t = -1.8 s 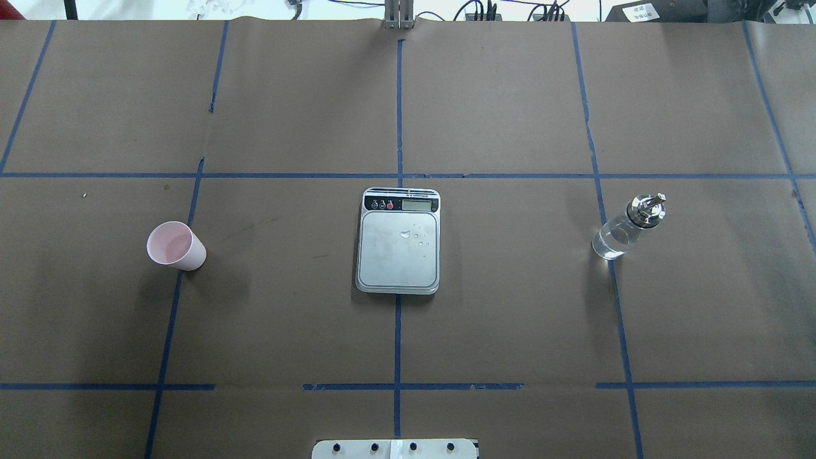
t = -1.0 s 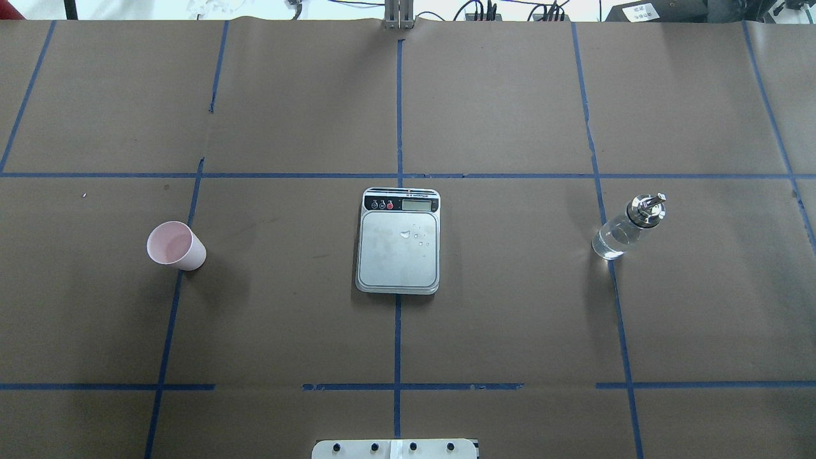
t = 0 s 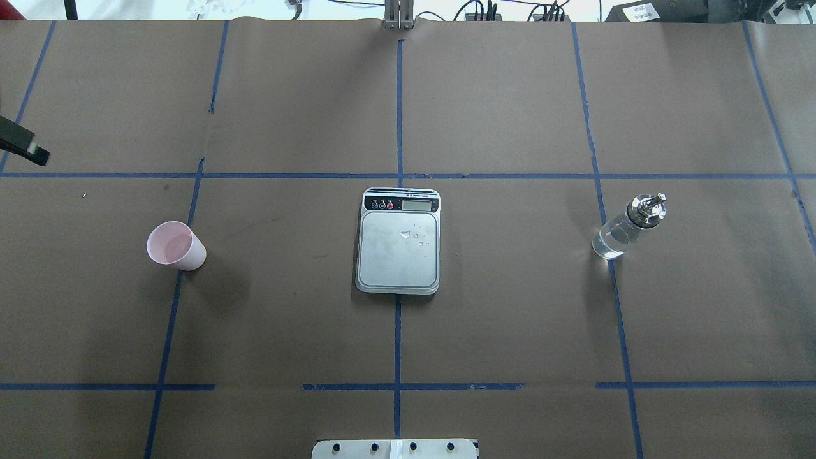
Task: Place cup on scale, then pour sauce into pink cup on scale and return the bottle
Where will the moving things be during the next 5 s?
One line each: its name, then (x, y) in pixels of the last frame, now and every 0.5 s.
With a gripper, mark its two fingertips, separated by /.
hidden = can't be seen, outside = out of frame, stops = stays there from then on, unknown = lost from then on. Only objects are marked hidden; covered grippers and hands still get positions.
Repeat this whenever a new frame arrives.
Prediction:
pink plastic cup: (176, 246) (176, 246) (176, 246) (176, 246) (176, 246) (178, 244) (215, 220) (305, 205) (374, 222) (391, 230) (393, 232)
robot's left gripper: outside/(47, 163) (78, 197)/(125, 201) (105, 215)/(151, 221) (120, 228)/(162, 235) (132, 239)/(170, 247) (153, 244)/(168, 247) (184, 213)/(185, 214) (276, 204)/(278, 204) (355, 224)/(357, 224) (369, 231)/(371, 231) (371, 232)/(373, 232)

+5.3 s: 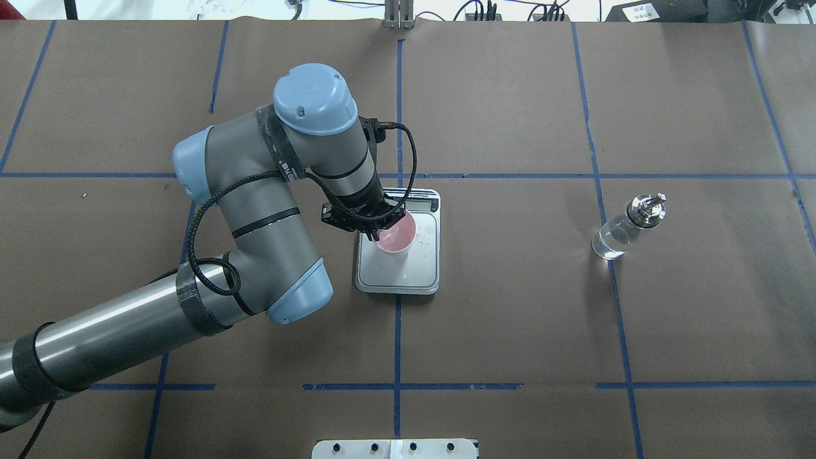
robot's left gripper: (372, 233)/(374, 233) (368, 234)/(381, 233) (360, 219)/(385, 217) (330, 209)/(357, 206) (327, 209)/(354, 206) (325, 207)/(352, 204) (322, 201)/(349, 198) (319, 201)/(347, 198) (313, 203)/(341, 200) stops
robot's right gripper: outside outside outside (795, 153)/outside (717, 182)/(762, 186) (638, 214)/(688, 213) (624, 234)/(676, 229) (612, 252)/(665, 249) (595, 252)/(645, 253) (599, 237)/(649, 238) (604, 229)/(654, 231)

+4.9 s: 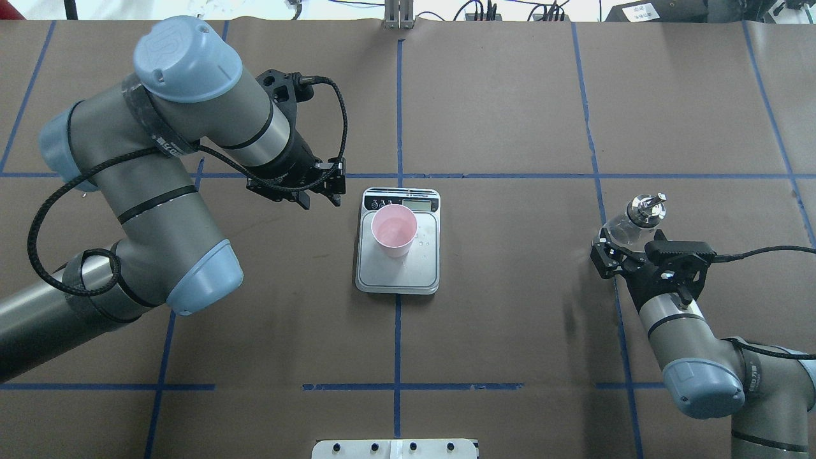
clear glass bottle with metal spout: (627, 227) (627, 227) (627, 227) (628, 223) (623, 210) (593, 199) (529, 192) (494, 199) (484, 203) stops
robot's left gripper: (308, 201)/(336, 198) (307, 201)/(336, 198) (306, 202)/(335, 199) (305, 203)/(334, 200) (306, 203)/(335, 200) (290, 192)/(319, 189) (200, 155)/(229, 158) (128, 136)/(157, 142) (89, 131)/(118, 140) stops
robot's right gripper: (604, 230)/(654, 232) (599, 228)/(649, 229) (598, 227)/(647, 228) (606, 222)/(641, 223) (601, 206)/(637, 206) (566, 199)/(603, 197) (502, 196)/(539, 192) (481, 212)/(516, 201) (473, 211)/(502, 192) (474, 209)/(498, 187) (481, 210)/(498, 185)

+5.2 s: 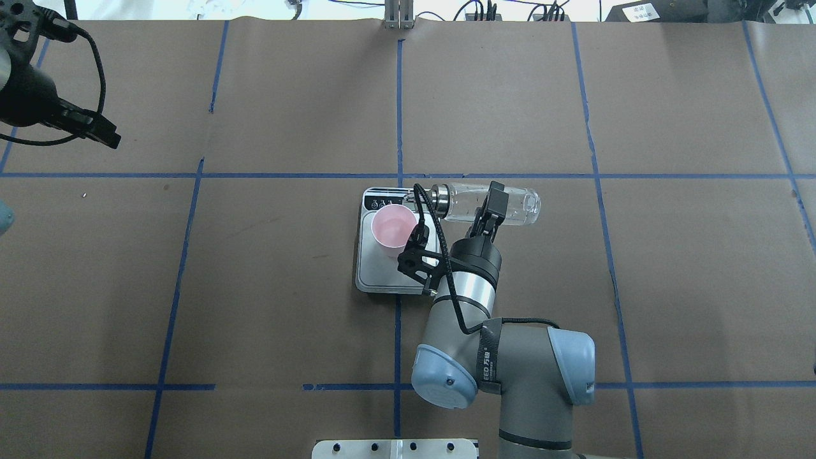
clear glass bottle with metal spout: (481, 204) (481, 202) (482, 195) (482, 188) (485, 181) (492, 178) (501, 183) (494, 194) (495, 191) (557, 196) (607, 203)
robot's right gripper: (483, 210)/(497, 185) (486, 205)/(495, 180) (489, 201)/(494, 176) (491, 193)/(492, 168) (492, 185)/(492, 160) (501, 180)/(501, 154) (502, 185)/(514, 161) (487, 198)/(514, 179) (493, 196)/(531, 181) (549, 202)/(590, 194) (585, 200)/(625, 198)

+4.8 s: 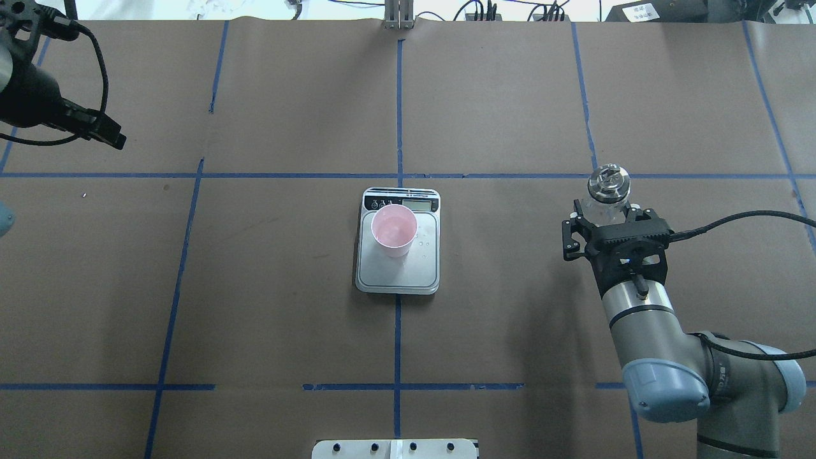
clear glass bottle with metal spout: (603, 201) (611, 205) (612, 215) (614, 218) (615, 223) stops
robot's right gripper: (576, 202)/(617, 196) (585, 205)/(622, 207) (585, 214)/(619, 219) (591, 218)/(625, 222) (591, 218)/(634, 222) (589, 220)/(638, 224) (587, 235)/(637, 238) (602, 262)/(653, 261) (652, 283)/(702, 281) (677, 288)/(726, 284) (715, 255)/(764, 252)

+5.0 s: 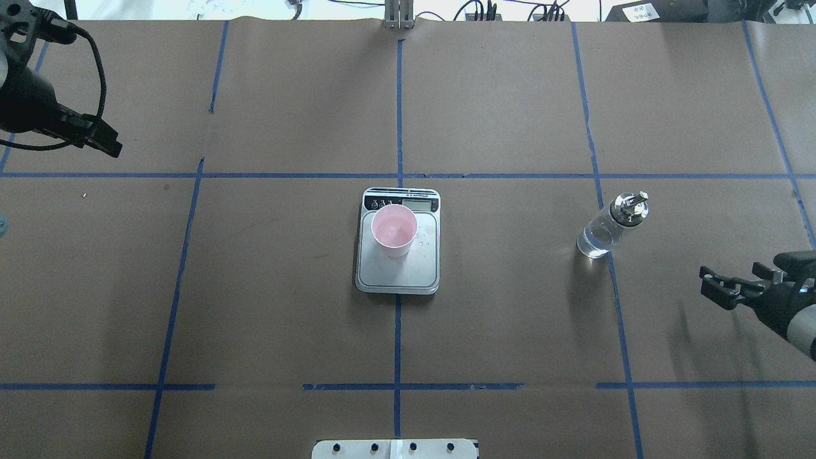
robot's left gripper: (82, 142)/(115, 151) (65, 132)/(96, 144) outside/(9, 110) outside outside outside outside outside outside stops
robot's right gripper: (718, 252)/(766, 249) (776, 178)/outside outside outside outside outside outside outside stops

